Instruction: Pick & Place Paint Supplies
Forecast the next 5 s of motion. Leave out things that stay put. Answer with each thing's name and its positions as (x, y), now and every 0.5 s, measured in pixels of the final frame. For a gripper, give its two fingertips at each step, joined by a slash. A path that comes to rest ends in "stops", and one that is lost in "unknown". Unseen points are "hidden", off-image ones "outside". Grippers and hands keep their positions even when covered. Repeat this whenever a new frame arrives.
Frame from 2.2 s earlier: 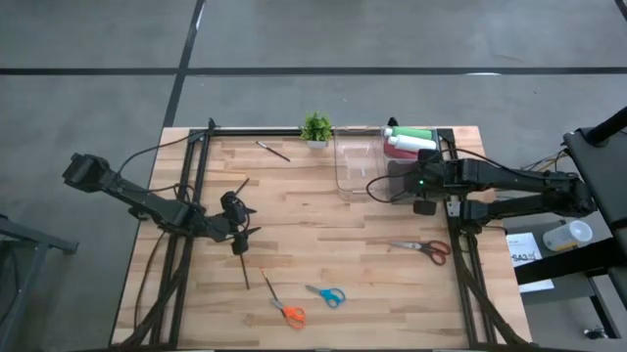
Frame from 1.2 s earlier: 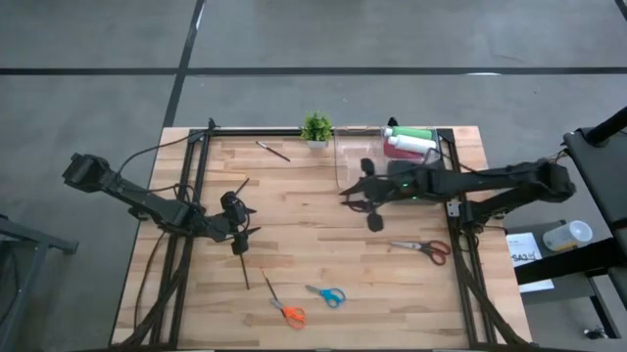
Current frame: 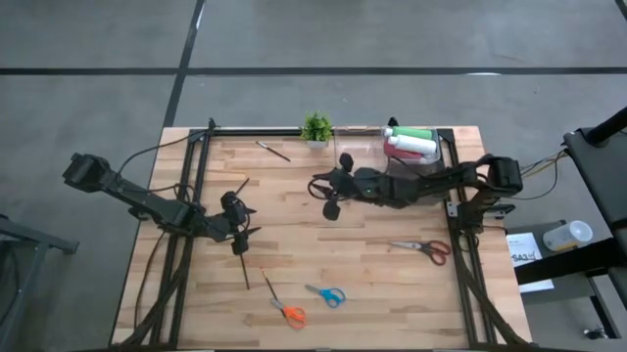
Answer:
robot's right gripper: (311, 183)/(313, 177) (290, 176)/(292, 170) (278, 163)/(281, 159) (281, 162)/(284, 158) (271, 172)/(274, 168) (276, 160)/(279, 156) (275, 157)/(278, 154) (263, 167)/(266, 163) (263, 174)/(267, 169) (276, 182)/(280, 177) (331, 199)/(334, 193)

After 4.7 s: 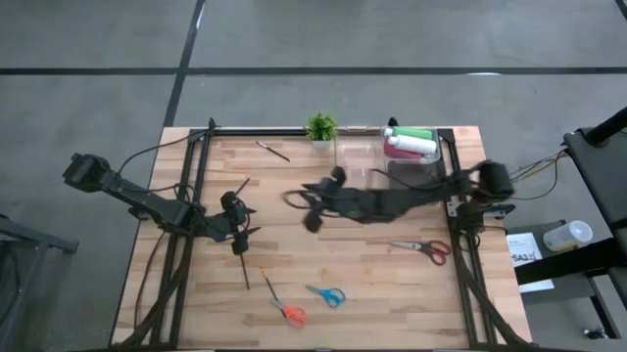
robot's left gripper: (257, 212)/(261, 227) (257, 212)/(261, 227) (257, 212)/(261, 227) (257, 212)/(261, 227) (257, 212)/(261, 227) (257, 212)/(261, 227) (263, 213)/(268, 225) (268, 211)/(274, 222) (251, 197)/(262, 205) (240, 189)/(253, 196) (233, 191)/(246, 199)
robot's right gripper: (299, 190)/(302, 185) (351, 203)/(352, 197) (370, 203)/(371, 197) stops

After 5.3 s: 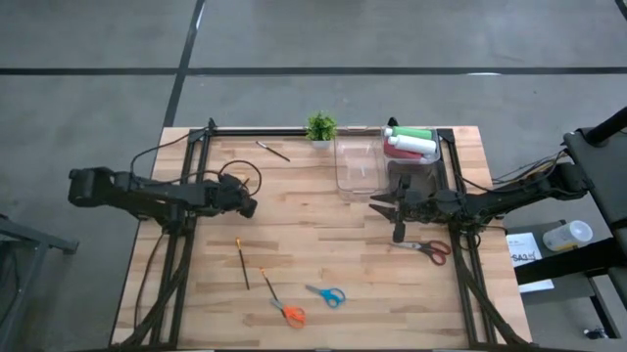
black paintbrush with silver ferrule: (236, 194) (236, 194) (237, 194) (238, 194) (241, 195) (243, 199) (257, 207) (283, 219) (316, 242) (331, 249) (330, 243)
robot's left gripper: (233, 189)/(246, 196) (235, 191)/(248, 197) (239, 194)/(244, 196) (242, 195)/(242, 195) (246, 197)/(246, 197) (248, 199)/(248, 199) (258, 205)/(258, 205) (284, 218)/(284, 218) (320, 243)/(320, 243) (336, 247)/(336, 247) (336, 243)/(336, 243)

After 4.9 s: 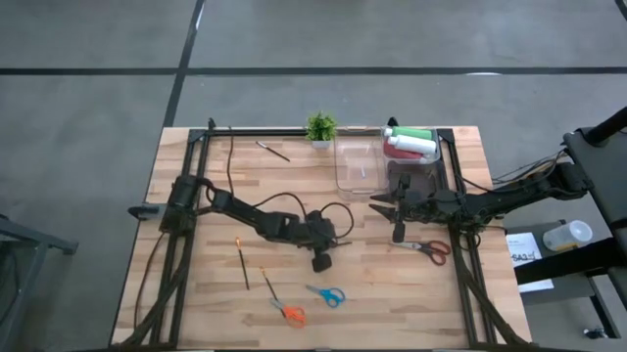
black paintbrush with silver ferrule: (330, 245) (327, 236) stops
robot's left gripper: (336, 244)/(336, 244) (327, 237)/(329, 245) (308, 225)/(312, 233) (282, 214)/(286, 223) (260, 204)/(262, 213) (260, 207)/(262, 216) (258, 210)/(260, 219) stops

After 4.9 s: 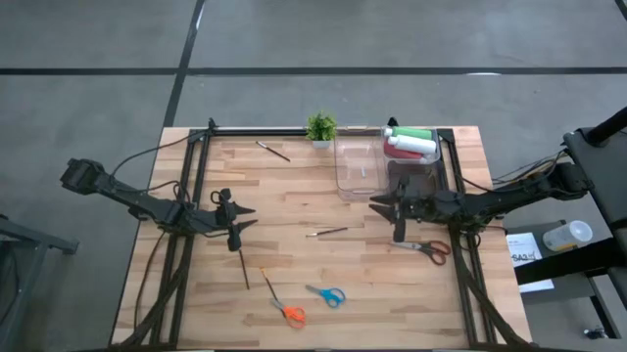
black paintbrush with silver ferrule: (326, 232) (326, 232) (326, 232) (326, 232) (326, 232) (326, 232) (326, 232) (328, 230) (337, 224) (345, 217) (371, 203)
robot's right gripper: (369, 205)/(370, 199) (356, 225)/(356, 218) (333, 234)/(333, 227) (323, 236)/(322, 230) (323, 238)/(322, 233) (323, 235)/(323, 235) (324, 234)/(323, 234) (324, 233)/(324, 232) (322, 232)/(322, 232) (322, 229)/(322, 229) (360, 205)/(360, 204)

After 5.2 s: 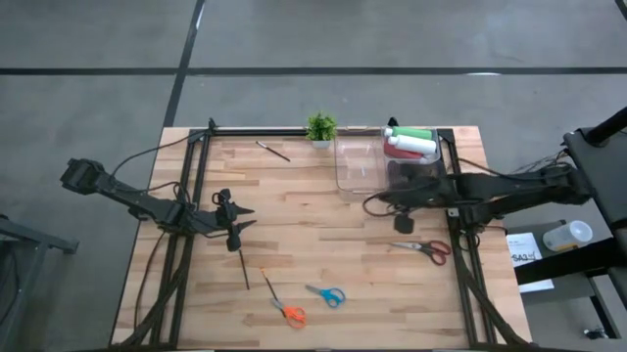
black paintbrush with silver ferrule: (392, 194) (407, 182) (407, 179) (403, 179) (399, 179) (398, 183) (398, 184) hidden hidden hidden hidden
robot's right gripper: (379, 199)/(379, 198) (404, 181)/(404, 180) (408, 182)/(408, 181) (409, 189)/(409, 189) (413, 182)/(413, 181) (408, 187)/(408, 186) (407, 189)/(410, 185) (404, 185)/(408, 181) (379, 180)/(381, 174) (367, 169)/(370, 164) (367, 169)/(370, 164)

